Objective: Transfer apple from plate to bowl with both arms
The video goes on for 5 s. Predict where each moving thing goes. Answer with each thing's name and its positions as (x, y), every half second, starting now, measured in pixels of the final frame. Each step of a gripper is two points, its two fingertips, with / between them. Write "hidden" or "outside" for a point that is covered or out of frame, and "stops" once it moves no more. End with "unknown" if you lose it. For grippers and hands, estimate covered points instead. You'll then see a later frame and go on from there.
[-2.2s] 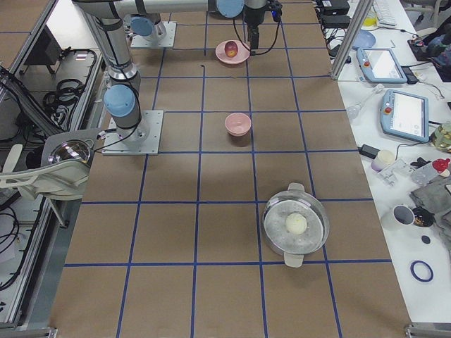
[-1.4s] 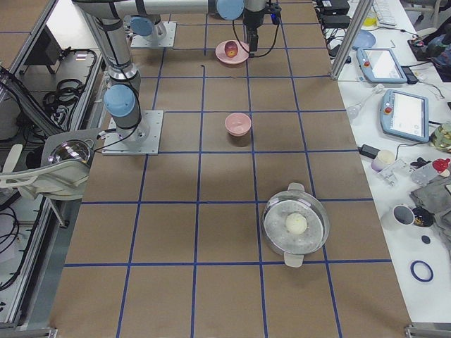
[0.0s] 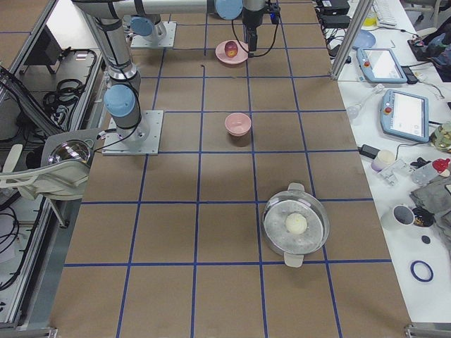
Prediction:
red apple: (231, 49) (231, 49) (231, 49) (231, 49) (231, 49) hidden hidden hidden (239, 45) (246, 42) (248, 42)
robot's left gripper: outside/(244, 8) (242, 0)/(244, 8) (241, 14)/(244, 22) (239, 39)/(240, 48) (238, 43)/(239, 53) (235, 41)/(237, 51) (230, 45)/(235, 54) (231, 48)/(233, 54) (240, 42)/(242, 48) (247, 40)/(249, 46) (248, 42)/(250, 47)
robot's right gripper: (248, 44)/(250, 57) (248, 44)/(250, 57) (248, 44)/(250, 57) (247, 45)/(249, 58) (247, 47)/(249, 60) (245, 62)/(246, 76) (240, 83)/(241, 96) (240, 102)/(241, 116) (236, 123)/(237, 138) (235, 133)/(236, 139) (239, 132)/(239, 133)

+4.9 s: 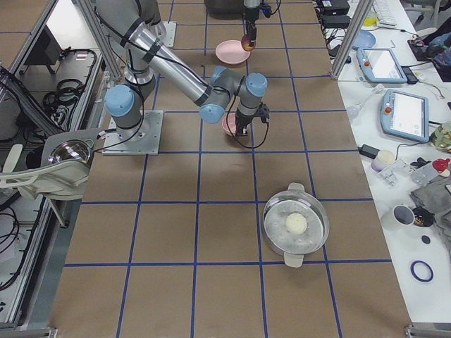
red apple: (248, 42) hidden hidden hidden hidden hidden (248, 49) (242, 58) (235, 69) (230, 79) (230, 82)
small pink bowl: (235, 125) (234, 112) (233, 100) (231, 88) stops
robot's left gripper: (248, 41)/(250, 46) (248, 43)/(251, 49) (248, 44)/(251, 49) (248, 44)/(251, 49) (248, 44)/(251, 49) (248, 44)/(251, 49) (247, 45)/(251, 50) (242, 53)/(245, 58) (232, 65)/(236, 71) (231, 76)/(234, 82) (231, 82)/(235, 88)
robot's right gripper: (237, 135)/(237, 136) (243, 115)/(243, 115) (234, 97)/(234, 97) (231, 97)/(231, 97) (238, 87)/(240, 97) (242, 72)/(245, 85) (240, 48)/(243, 61) (242, 32)/(246, 45) (243, 32)/(246, 46) (246, 32)/(248, 46) (247, 33)/(248, 47)

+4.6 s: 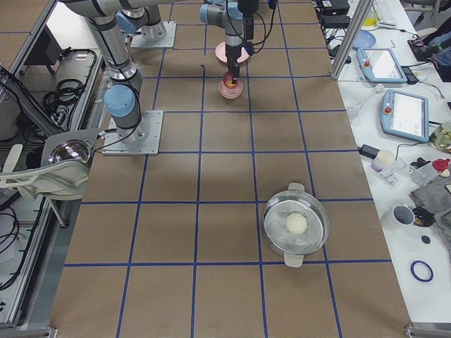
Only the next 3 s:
robot's left gripper: (231, 77)/(234, 83) (231, 82)/(235, 89) (236, 70)/(239, 78) (238, 46)/(239, 53) (238, 14)/(239, 22) outside/(242, 3) outside

